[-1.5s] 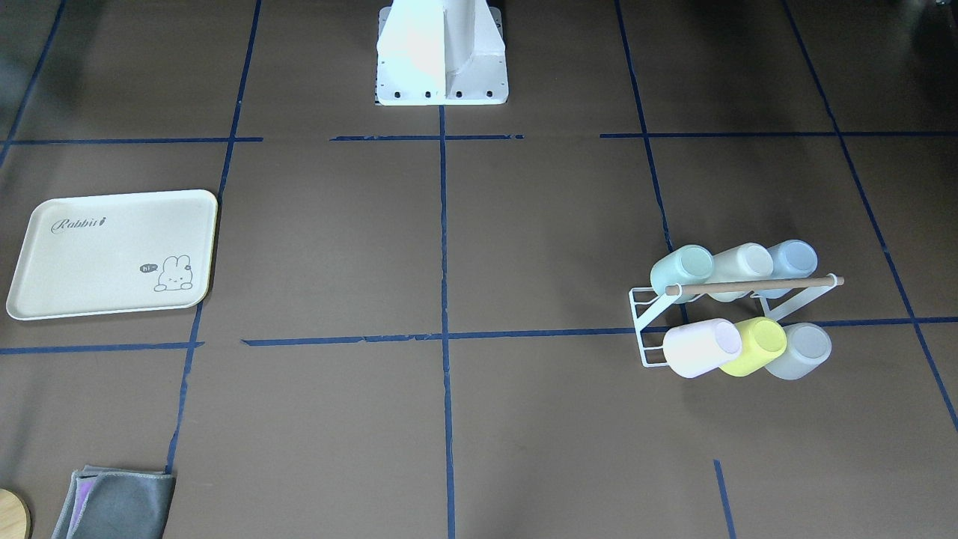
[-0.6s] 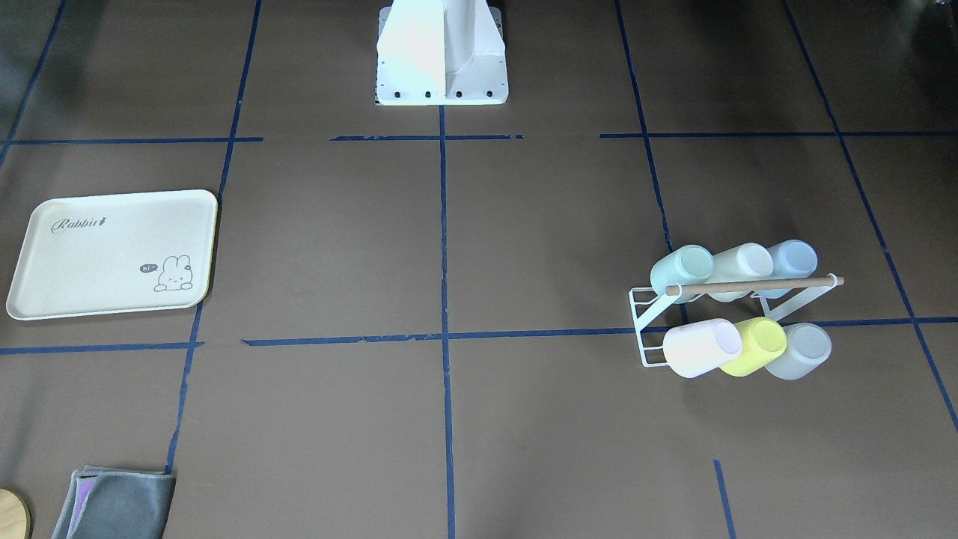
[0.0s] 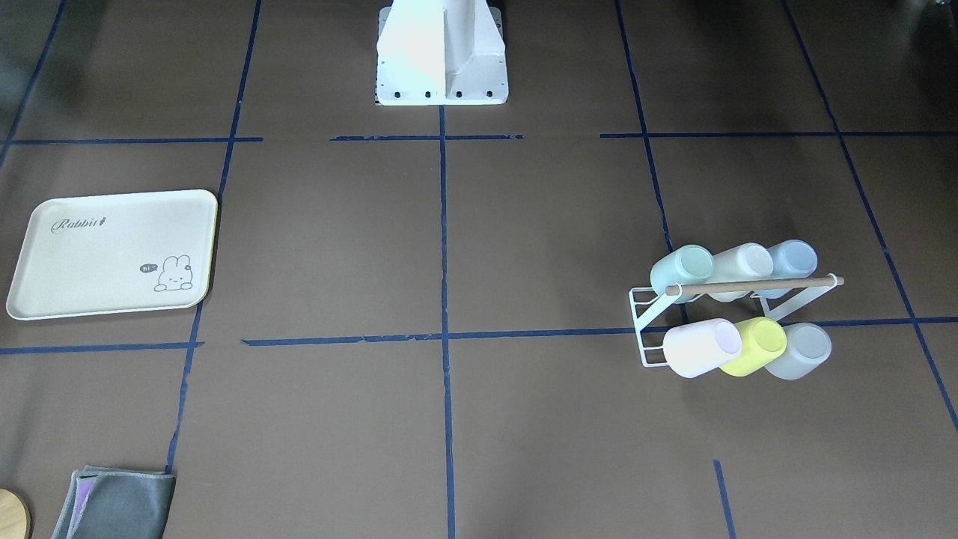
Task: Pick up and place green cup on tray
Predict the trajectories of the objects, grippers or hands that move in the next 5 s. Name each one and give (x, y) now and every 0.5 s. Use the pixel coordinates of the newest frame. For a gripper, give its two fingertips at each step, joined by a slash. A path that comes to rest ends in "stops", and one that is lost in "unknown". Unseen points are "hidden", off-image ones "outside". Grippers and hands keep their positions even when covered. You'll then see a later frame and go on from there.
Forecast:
robot's right gripper: outside outside outside outside outside (17, 247)/outside (29, 249)/outside (31, 249)/outside (29, 249)/outside (21, 251)/(1, 251) (14, 250)/(10, 251)

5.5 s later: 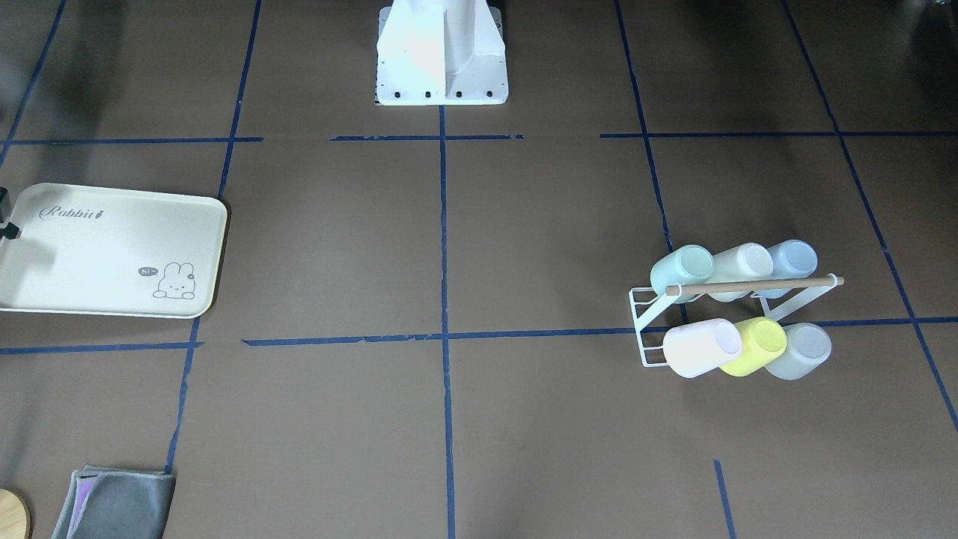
white rabbit tray: (111, 250) (152, 257) (192, 264) (270, 263) (383, 253) (431, 230) (437, 231) stops
robot's left gripper: outside outside outside outside outside outside outside outside outside outside outside/(957, 176)
robot's right gripper: (0, 234)/outside outside (42, 246)/(39, 247) (182, 251)/(180, 251) (290, 241)/(288, 241) (341, 224)/(338, 224) (352, 219)/(350, 220) (364, 213)/(337, 220) (357, 212)/(311, 222) (314, 228)/(265, 232) (212, 246)/(159, 250)

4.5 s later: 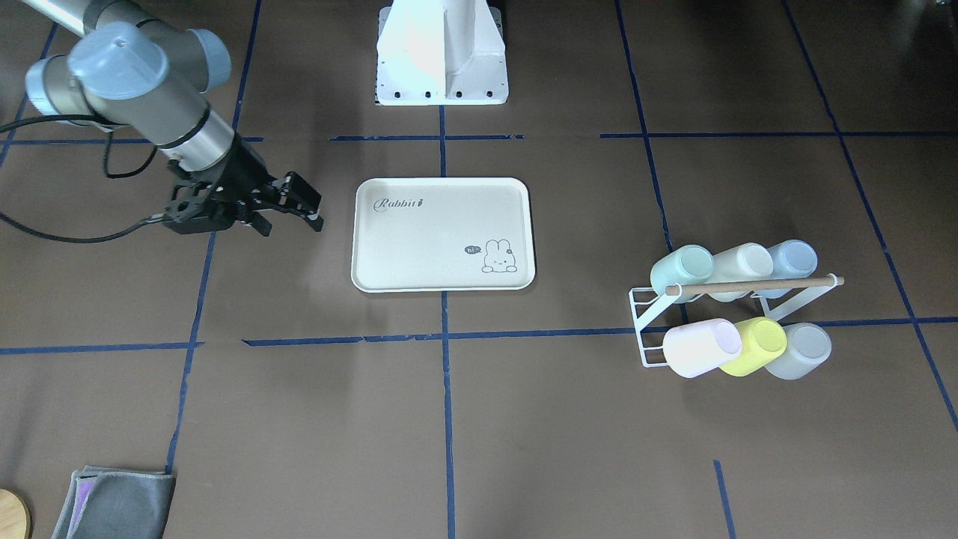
robot's left gripper: outside outside/(957, 176) outside/(910, 179) outside/(904, 149) (896, 165)/(832, 156) (796, 161)/(773, 149) (755, 176)/(770, 154) (695, 213)/(730, 183) (663, 238)/(701, 205) (652, 252)/(692, 217) (652, 260)/(692, 226)
robot's right gripper: (315, 228)/(265, 232) (213, 246)/(160, 250) (116, 249)/(58, 255) (49, 245)/outside (29, 242)/outside (1, 239)/outside outside stops

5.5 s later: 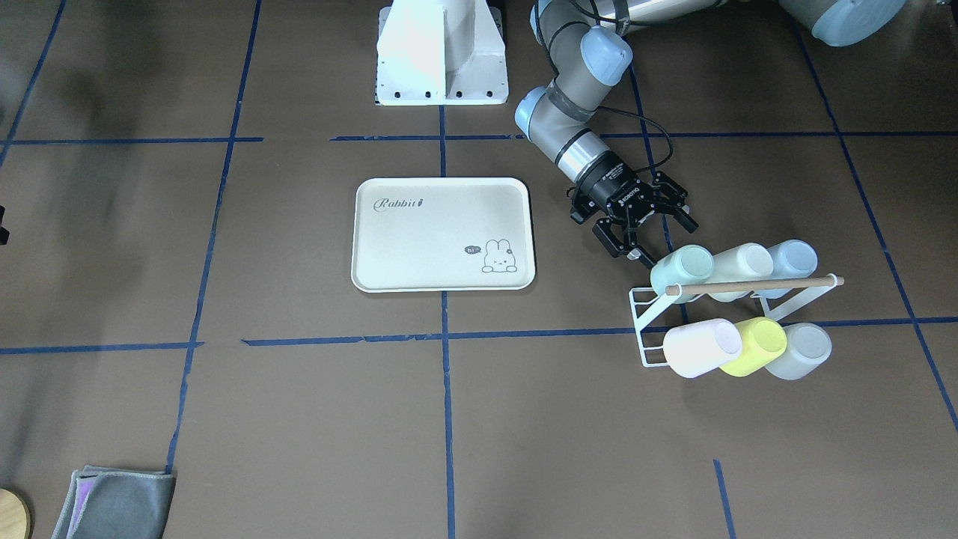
robot's left gripper: (658, 268)/(696, 234) (667, 283)/(704, 249) (674, 288)/(711, 253) (677, 291)/(714, 256) (675, 293)/(712, 258) (674, 293)/(710, 258) (678, 294)/(712, 262) (685, 294)/(713, 266) (687, 293)/(714, 267) stops

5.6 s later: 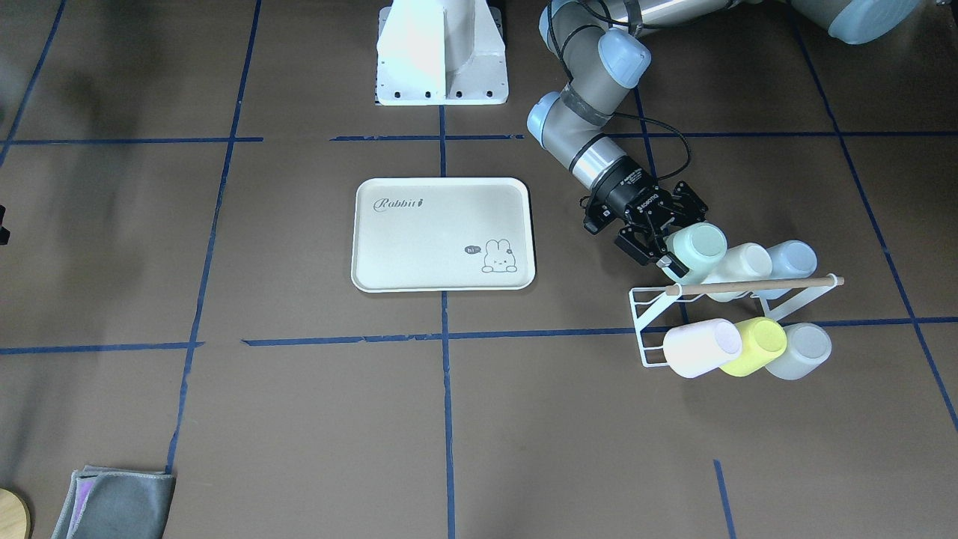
pale green cup: (693, 255) (707, 227) (721, 200) (706, 174) (659, 176) (596, 184) (542, 193) (505, 202) (490, 208) (476, 214) (458, 218)
robot's left gripper: (690, 276)/(718, 250) (705, 261)/(733, 235) (723, 219)/(751, 197) (716, 188)/(723, 182) (672, 191)/(652, 190) (624, 195)/(589, 192) (551, 220)/(511, 209) (522, 230)/(482, 212) (511, 239)/(474, 218) (491, 245)/(457, 222) (466, 244)/(434, 220)

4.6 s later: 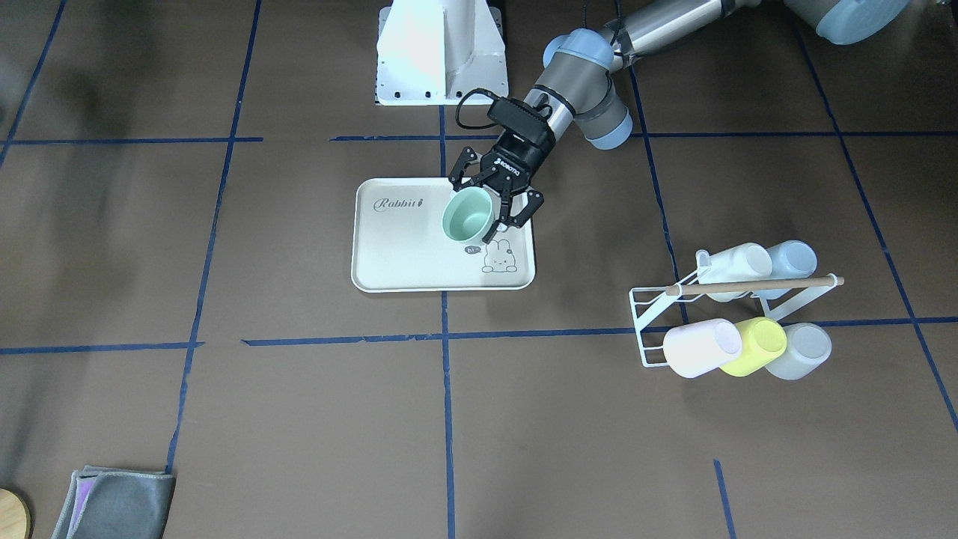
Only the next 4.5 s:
pale green cup: (472, 216) (453, 218) (440, 216) (437, 219) (438, 223) (438, 227) (436, 231) stops
robot's left gripper: (480, 243)/(446, 220) (461, 245)/(429, 221) (447, 241)/(416, 217) (447, 245)/(417, 222) (446, 246)/(417, 223) (450, 247)/(415, 220) (454, 245)/(413, 214) (434, 218)/(391, 185) (471, 208)/(417, 176) (631, 274)/(563, 242)

